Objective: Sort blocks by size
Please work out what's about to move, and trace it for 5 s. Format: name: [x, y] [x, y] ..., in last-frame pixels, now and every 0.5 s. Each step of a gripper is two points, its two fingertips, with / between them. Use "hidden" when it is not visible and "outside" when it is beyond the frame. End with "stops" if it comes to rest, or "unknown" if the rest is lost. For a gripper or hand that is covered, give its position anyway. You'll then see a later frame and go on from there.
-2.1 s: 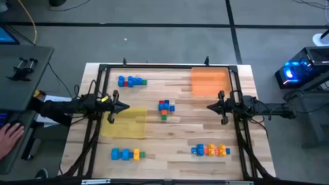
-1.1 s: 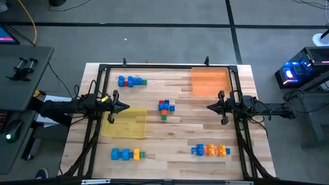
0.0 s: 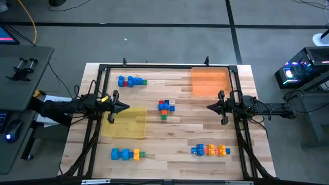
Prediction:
robot's right gripper: [207, 107]/[207, 107] [207, 107]/[207, 107] [207, 107]/[207, 107] [207, 107]/[207, 107] [207, 107]/[207, 107] [210, 102]/[210, 102] [211, 91]/[211, 90] [201, 136]/[205, 133] [196, 145]/[201, 144] [202, 144]/[208, 142] [196, 147]/[206, 146]

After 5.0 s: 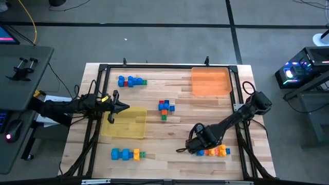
large blue building block: [200, 150] [200, 150] [200, 150] hidden hidden [210, 78] [210, 82] [213, 86] [216, 87] stops
robot's right gripper: [196, 147]/[206, 146] [195, 146]/[205, 146] [198, 146]/[203, 146] [199, 143]/[203, 142] [201, 100]/[205, 100] [207, 76]/[211, 75] [206, 74]/[212, 74] [197, 93]/[202, 89] [202, 148]/[201, 140] [195, 156]/[195, 147] [195, 155]/[194, 145]

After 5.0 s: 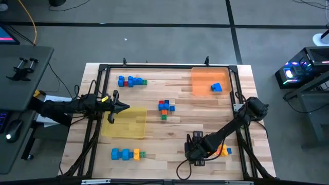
small blue cube: hidden hidden hidden hidden hidden [196, 80] [196, 81] [197, 82] [198, 83] [200, 85] [200, 85]
robot's right gripper: [195, 155]/[194, 145] [194, 152]/[195, 146] [199, 98]/[202, 94] [213, 74]/[220, 74] [197, 84]/[207, 81] [197, 77]/[208, 78] [196, 76]/[205, 77] [194, 79]/[203, 81] [196, 83]/[205, 81] [197, 87]/[205, 84] [196, 84]/[205, 84]

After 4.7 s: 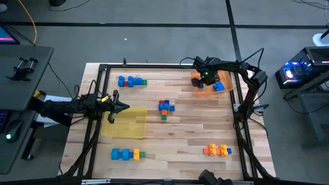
small blue cube: [200, 85] [200, 85] [201, 85] hidden [153, 103] [141, 114] [135, 126] [136, 130] stops
robot's right gripper: [198, 87]/[207, 86] [197, 85]/[205, 84] [198, 86]/[205, 86] [202, 81]/[205, 80] [166, 83]/[169, 82] [138, 115]/[140, 113] [133, 124]/[135, 114] [165, 116]/[166, 106] [172, 111]/[172, 101] [171, 115]/[170, 105] [172, 114]/[171, 105]

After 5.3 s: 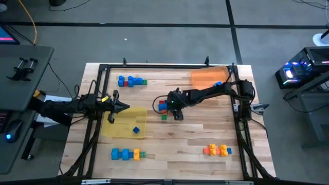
small blue cube: hidden hidden [145, 107] [140, 112] [137, 114] stops
large blue building block: [163, 107] [163, 107] [163, 107] [163, 107] [163, 107] [163, 107] [163, 107] hidden hidden [212, 83] [211, 82]
robot's right gripper: [172, 112]/[172, 105] [168, 101]/[168, 96] [139, 114]/[140, 110] [136, 121]/[135, 111] [158, 108]/[157, 99] [159, 112]/[159, 103] [160, 111]/[160, 105] [157, 101]/[157, 97] [197, 79]/[200, 76] [205, 78]/[211, 76] [204, 81]/[211, 74]

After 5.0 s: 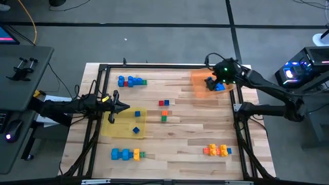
large blue building block: [137, 81] [137, 81] [137, 81] [137, 81] [138, 80] [138, 78] [150, 78] [178, 81] [207, 84] [206, 85] [205, 87]
robot's right gripper: [204, 81]/[211, 74] [180, 85]/[184, 78] [145, 88]/[149, 81] [134, 81]/[138, 74] [137, 83]/[140, 76] [136, 84]/[137, 82] [143, 68]/[145, 65] [176, 71]/[178, 68] [202, 79]/[205, 78] [200, 80]/[204, 79] [196, 81]/[201, 79]

